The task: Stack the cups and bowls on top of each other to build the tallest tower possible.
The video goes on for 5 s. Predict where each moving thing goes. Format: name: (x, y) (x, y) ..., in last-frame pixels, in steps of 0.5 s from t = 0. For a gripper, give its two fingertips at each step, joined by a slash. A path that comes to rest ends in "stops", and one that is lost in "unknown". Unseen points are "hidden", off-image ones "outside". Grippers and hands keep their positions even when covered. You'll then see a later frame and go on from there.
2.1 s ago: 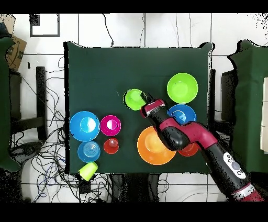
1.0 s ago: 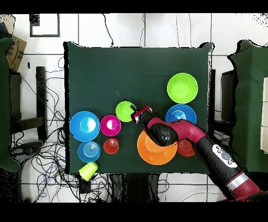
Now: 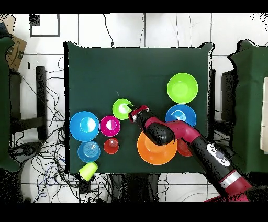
small green bowl: (123, 109) (124, 107) (127, 102) (127, 99) (127, 99) (128, 98) (128, 95) (127, 93) (127, 90) (127, 88) (138, 87)
gripper: (129, 104)/(129, 104) (131, 102)/(131, 102) (134, 97)/(134, 97) (134, 95)/(134, 95) (134, 94)/(134, 94) (134, 94)/(134, 94) (135, 92)/(135, 92) (134, 89)/(134, 89) (134, 85)/(134, 85) (134, 85)/(134, 85) (138, 86)/(144, 82)

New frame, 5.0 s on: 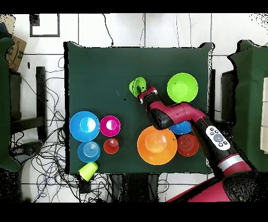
small green bowl: (138, 87) (142, 88) (144, 86) (144, 85) (144, 85) (144, 85) (144, 85) (144, 86) (143, 88) (143, 90) (141, 89)
gripper: (138, 86)/(144, 82) (141, 85)/(147, 81) (145, 85)/(151, 81) (148, 82)/(154, 78) (146, 80)/(153, 76) (144, 83)/(151, 79) (147, 87)/(154, 82) (147, 89)/(153, 85) (142, 92)/(149, 88) (140, 91)/(146, 88) (134, 89)/(140, 86)

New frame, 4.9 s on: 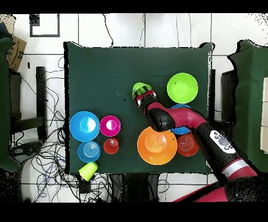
small green bowl: (142, 91) (138, 82) (135, 83) stops
gripper: (135, 90)/(142, 87) (127, 86)/(135, 83) (123, 82)/(131, 78) (119, 83)/(127, 79) (126, 80)/(133, 75) (137, 84)/(144, 79) (132, 94)/(139, 89) (139, 97)/(146, 92) (144, 98)/(150, 93) (146, 97)/(153, 93) (147, 98)/(154, 93)

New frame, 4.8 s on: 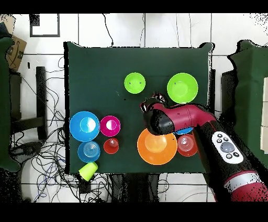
gripper: (147, 98)/(154, 93) (148, 100)/(154, 95) (149, 103)/(156, 99) (150, 105)/(157, 101) (148, 104)/(155, 100) (148, 104)/(155, 100) (147, 104)/(154, 100) (140, 104)/(147, 99) (139, 104)/(146, 99) (135, 103)/(141, 98) (127, 104)/(133, 99)

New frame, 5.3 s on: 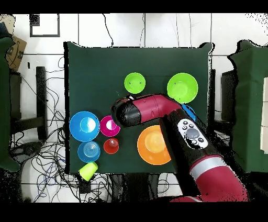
gripper: (121, 104)/(128, 99) (106, 106)/(113, 101) (102, 106)/(109, 102) (102, 107)/(109, 102) (99, 107)/(106, 103) (98, 108)/(105, 104) (97, 110)/(105, 106) (97, 115)/(104, 111) (99, 124)/(106, 120) (100, 124)/(107, 121) (101, 128)/(108, 124)

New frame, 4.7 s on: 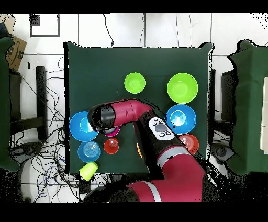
gripper: (100, 125)/(107, 121) (102, 130)/(109, 126) (104, 134)/(111, 130) (103, 140)/(110, 136) (97, 141)/(105, 137) (91, 141)/(97, 136) (90, 149)/(97, 145) (93, 151)/(99, 147) (94, 154)/(100, 150) (94, 154)/(100, 150) (96, 154)/(96, 154)

